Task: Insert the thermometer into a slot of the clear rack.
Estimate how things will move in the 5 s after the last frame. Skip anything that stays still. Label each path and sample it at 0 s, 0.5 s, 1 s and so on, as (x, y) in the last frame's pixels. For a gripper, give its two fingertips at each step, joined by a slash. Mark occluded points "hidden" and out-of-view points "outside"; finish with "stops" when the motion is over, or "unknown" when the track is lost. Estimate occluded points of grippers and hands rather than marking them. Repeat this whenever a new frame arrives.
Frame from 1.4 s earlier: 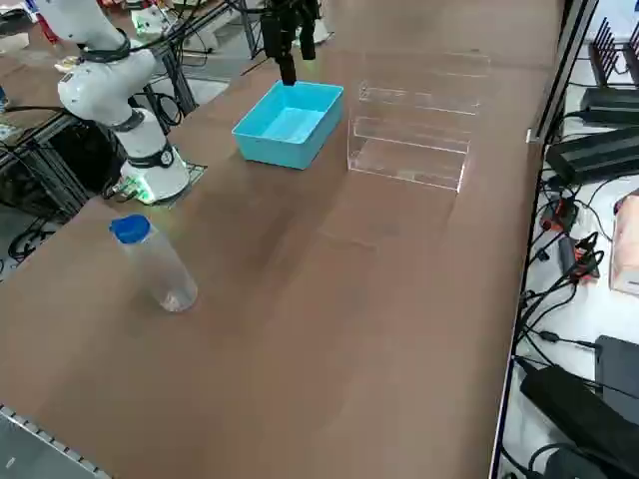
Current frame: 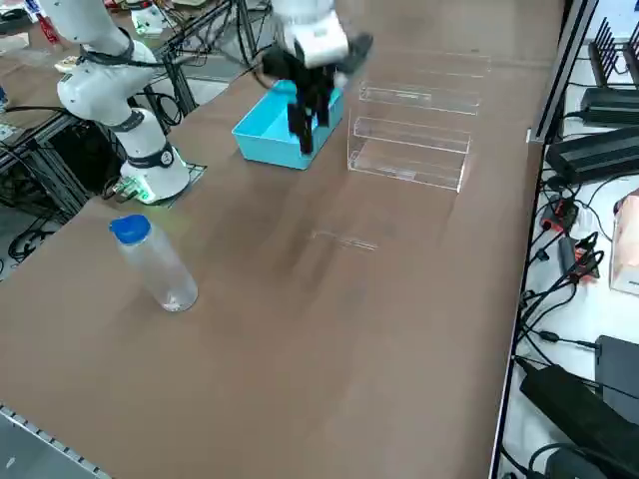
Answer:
clear glass thermometer: (344, 241) (344, 241) (344, 241) (344, 241) (344, 241) (344, 241) (344, 241) (344, 242) (351, 233) (362, 206) (378, 161)
gripper: (307, 153)/(324, 126) (318, 200)/(333, 173) (336, 232)/(349, 206) (340, 250)/(351, 225) (341, 254)/(351, 232) (343, 253)/(352, 234) (345, 252)/(352, 238) (348, 248)/(351, 242) (353, 245)/(355, 239) (364, 209)/(366, 203) (380, 148)/(384, 142)

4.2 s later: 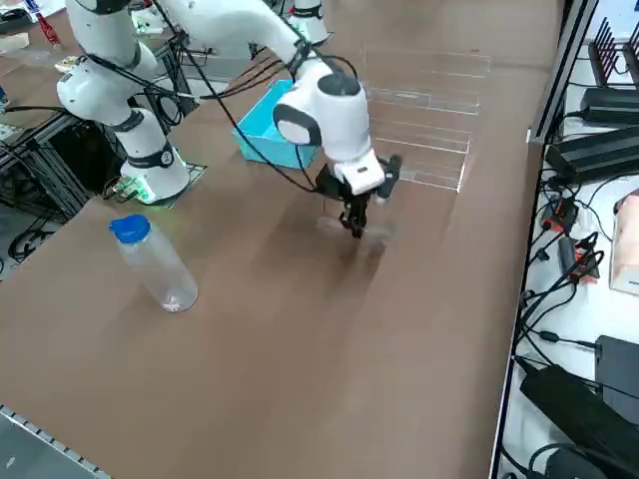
clear glass thermometer: (354, 229) (370, 184) (386, 139) (396, 119) (401, 122) (405, 125) (405, 128) (404, 130) (404, 132) stops
gripper: (358, 233)/(361, 227) (370, 177)/(373, 171) (389, 131)/(393, 126) (405, 120)/(409, 115) (408, 126)/(412, 121) (409, 130)/(413, 125) (409, 133)/(412, 128) (407, 135)/(413, 126) (405, 142)/(417, 122) (395, 143)/(407, 123) (358, 134)/(369, 112)

